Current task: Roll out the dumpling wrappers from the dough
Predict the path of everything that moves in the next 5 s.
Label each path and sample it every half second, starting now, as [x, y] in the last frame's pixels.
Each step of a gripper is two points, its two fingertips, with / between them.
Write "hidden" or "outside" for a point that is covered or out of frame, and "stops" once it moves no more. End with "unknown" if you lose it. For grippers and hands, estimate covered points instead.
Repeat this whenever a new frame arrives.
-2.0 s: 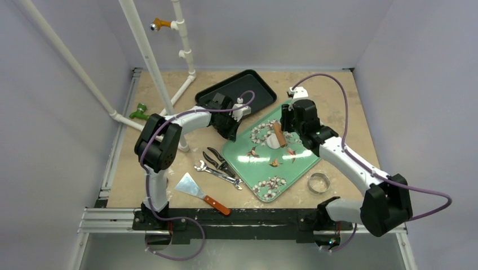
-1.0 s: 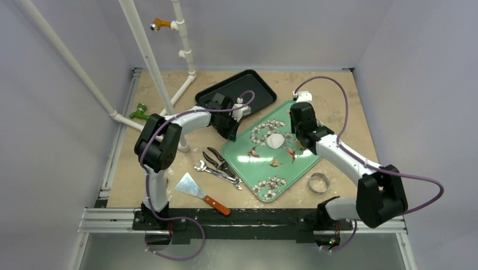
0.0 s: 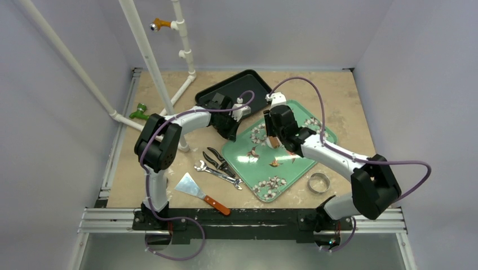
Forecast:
wooden dough roller: [273, 137] [262, 142] [250, 147] [258, 143] [266, 140] [265, 140] [269, 135] [270, 137] [261, 141] [252, 146] [269, 136]
robot's right gripper: [268, 125]/[274, 123] [260, 127]/[266, 125] [244, 136]/[250, 134] [259, 127]/[265, 125] [262, 126]/[268, 125] [262, 125]/[268, 123] [267, 124]/[273, 122] [265, 125]/[271, 124] [257, 127]/[263, 125] [251, 135]/[257, 133] [266, 123]/[272, 122]

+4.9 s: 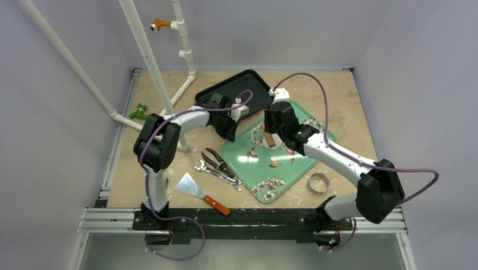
wooden dough roller: [269, 135] [267, 142] [258, 144] [258, 144] [276, 134] [289, 135] [290, 136] [279, 135] [295, 137] [287, 138] [269, 140]
robot's right gripper: [266, 121]/[272, 120] [265, 127]/[271, 127] [252, 134]/[258, 133] [260, 125]/[266, 125] [278, 121]/[284, 121] [297, 121]/[303, 121] [280, 119]/[286, 118] [282, 120]/[288, 120] [299, 123]/[305, 123] [274, 121]/[280, 120] [262, 129]/[268, 128]

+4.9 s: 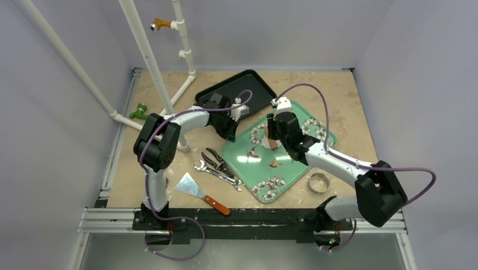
wooden dough roller: [273, 138] [252, 147] [262, 138] hidden [262, 141] [252, 147] [269, 142] [262, 144] [255, 144] [266, 138] [252, 144]
robot's right gripper: [268, 127]/[274, 125] [245, 135]/[251, 133] [257, 122]/[264, 120] [259, 127]/[265, 124] [254, 128]/[259, 126] [250, 133]/[255, 130] [267, 124]/[273, 123] [255, 130]/[261, 129] [252, 130]/[258, 128] [265, 125]/[271, 124] [251, 130]/[256, 129]

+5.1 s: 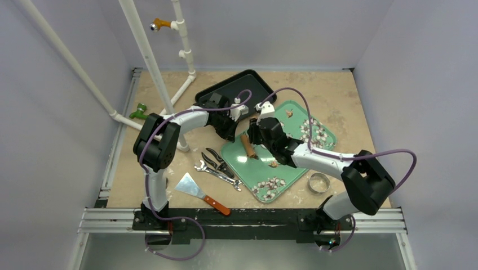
wooden dough roller: [249, 145] [261, 137] [269, 140] [251, 147] [270, 134] [278, 135] [299, 136] [283, 136] [277, 137] hidden hidden
robot's right gripper: [249, 131]/[255, 130] [258, 122]/[263, 120] [264, 126]/[270, 125] [252, 132]/[257, 131] [268, 118]/[273, 117] [279, 119]/[285, 118] [298, 120]/[304, 119] [275, 122]/[281, 120] [277, 123]/[283, 122] [289, 125]/[295, 123] [279, 122]/[285, 119]

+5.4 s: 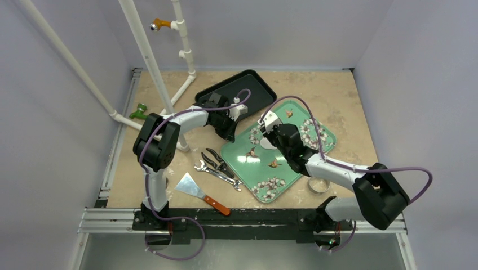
robot's right gripper: [269, 129]/[274, 125] [272, 131]/[277, 127] [277, 130]/[282, 127] [255, 127]/[260, 123] [260, 135]/[264, 131] [272, 127]/[277, 124] [285, 129]/[290, 126] [261, 130]/[266, 126] [263, 133]/[268, 129] [272, 127]/[278, 124] [284, 128]/[289, 125]

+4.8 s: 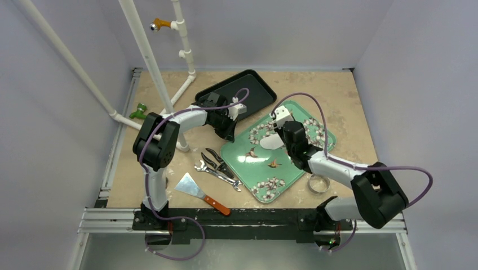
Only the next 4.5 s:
robot's right gripper: [285, 128]/[290, 125] [261, 129]/[266, 125] [262, 134]/[267, 130] [273, 128]/[278, 125] [279, 130]/[284, 127] [264, 133]/[268, 129] [269, 127]/[274, 124] [281, 125]/[286, 123] [277, 126]/[282, 123] [265, 129]/[271, 127]

